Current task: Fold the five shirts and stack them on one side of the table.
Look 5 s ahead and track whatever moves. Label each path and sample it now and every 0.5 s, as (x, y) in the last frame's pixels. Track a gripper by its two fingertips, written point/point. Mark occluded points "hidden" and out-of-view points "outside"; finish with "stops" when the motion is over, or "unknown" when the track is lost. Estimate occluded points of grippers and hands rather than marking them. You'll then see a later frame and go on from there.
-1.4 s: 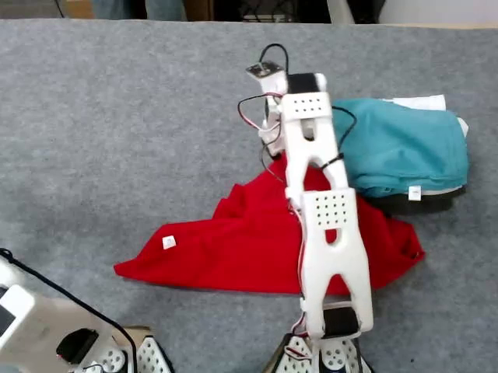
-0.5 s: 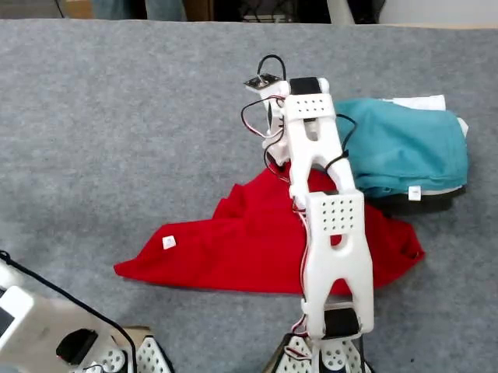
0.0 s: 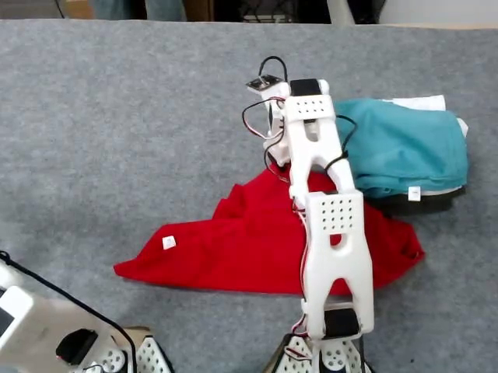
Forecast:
red shirt: (276, 241) (275, 233) (275, 224) (274, 216) (274, 216) (274, 216) (273, 214) (273, 212) (262, 200) (236, 172) (210, 144)
left gripper: outside outside outside (124, 237)/(103, 233) (136, 246)/(116, 240) (144, 251)/(127, 243) (139, 238)/(125, 233) (133, 226)/(124, 223) (108, 213)/(102, 212) (56, 200)/(51, 201) (4, 186)/(0, 190)
right gripper: (285, 169)/(292, 167) (286, 156)/(293, 154) (286, 142)/(293, 140) (287, 128)/(294, 127) (288, 128)/(295, 126) (289, 127)/(296, 126) (289, 127)/(296, 126) (289, 127)/(296, 125) (294, 106)/(302, 104) (306, 55)/(316, 52) (319, 4)/(331, 0)

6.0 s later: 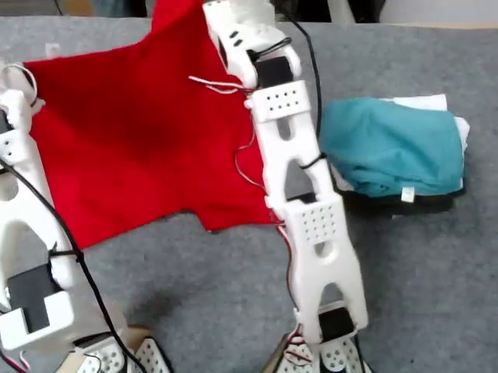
red shirt: (160, 128) (171, 163) (163, 171) (163, 173) stops
left gripper: (31, 78)/(26, 78) (82, 186)/(75, 189) (68, 221)/(62, 224) (60, 235)/(54, 236) (63, 239)/(48, 239) (61, 200)/(46, 197) (74, 194)/(57, 191) (72, 192)/(57, 192) stops
right gripper: (212, 12)/(219, 8) (240, 82)/(247, 78) (244, 127)/(251, 124) (264, 162)/(271, 159) (263, 179)/(280, 174) (237, 174)/(257, 168) (238, 195)/(259, 187) (240, 214)/(260, 205) (240, 223)/(259, 213) (236, 215)/(256, 205) (229, 224)/(248, 210)

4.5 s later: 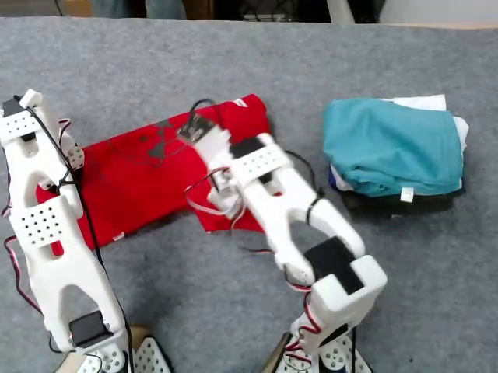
red shirt: (160, 173) (160, 173) (160, 173) (160, 173) (159, 171) (154, 167) stops
right gripper: (236, 215)/(256, 205) (229, 224)/(248, 210) (250, 228)/(258, 212) (250, 222)/(255, 213) (240, 199)/(245, 193) (228, 159)/(232, 153) (223, 139)/(231, 130) (221, 134)/(237, 121) (207, 141)/(223, 129) (185, 127)/(202, 115) (207, 120)/(223, 108)

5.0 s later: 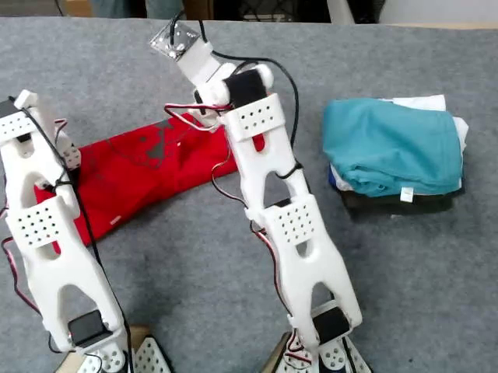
red shirt: (152, 165) (152, 166) (149, 168) (113, 181) (91, 186) (115, 175) (137, 173) stops
left gripper: (68, 190)/(54, 191) (40, 210)/(23, 216) (57, 216)/(33, 227) outside (6, 206)/(2, 210) (96, 162)/(90, 164) (176, 152)/(170, 152) (195, 113)/(157, 127) (19, 159)/(2, 167) (33, 199)/(18, 205) (43, 232)/(31, 235)
right gripper: (207, 120)/(223, 108) (220, 136)/(236, 125) (216, 128)/(232, 117) (219, 117)/(235, 107) (244, 101)/(261, 93) (287, 69)/(307, 63) (304, 59)/(326, 53) (286, 66)/(307, 59) (163, 148)/(179, 138) (164, 151)/(176, 143) (166, 148)/(175, 142)

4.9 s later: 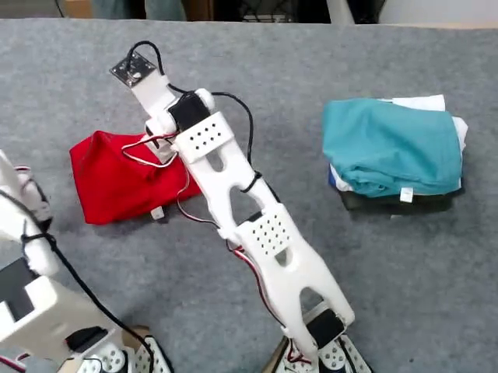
red shirt: (137, 173) (137, 171) (137, 170) (137, 170) (137, 169) (138, 168) (138, 168) (161, 161) (221, 142) (280, 124) (363, 109)
left gripper: (44, 232)/(31, 235) (43, 235)/(31, 239) (42, 239)/(31, 242) (45, 239)/(34, 242) (46, 239)/(35, 242) (42, 214)/(31, 217) (33, 186)/(21, 190) (28, 198)/(17, 204) (29, 199)/(18, 204) (30, 199)/(19, 204) (35, 201)/(24, 206)
right gripper: (164, 154)/(173, 148) (173, 127)/(182, 121) (181, 99)/(191, 94) (149, 152)/(160, 145) (166, 109)/(176, 103) (170, 104)/(184, 102) (160, 149)/(182, 154) (182, 160)/(205, 170) (241, 135)/(259, 142) (301, 110)/(313, 113) (396, 96)/(403, 99)

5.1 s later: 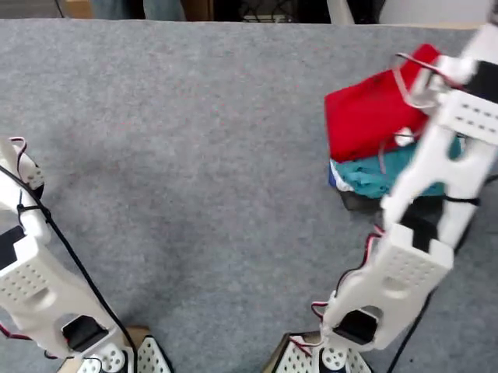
red shirt: (387, 106) (409, 133) stops
left gripper: (37, 202)/(26, 207) (54, 197)/(42, 200) (124, 206)/(112, 205) (135, 250)/(127, 248) (137, 273)/(130, 270) stops
right gripper: (425, 97)/(432, 101) (440, 140)/(448, 145) (426, 166)/(441, 173) (349, 206)/(366, 207) (315, 231)/(330, 230) (312, 243)/(323, 242) (313, 249)/(321, 249) stops

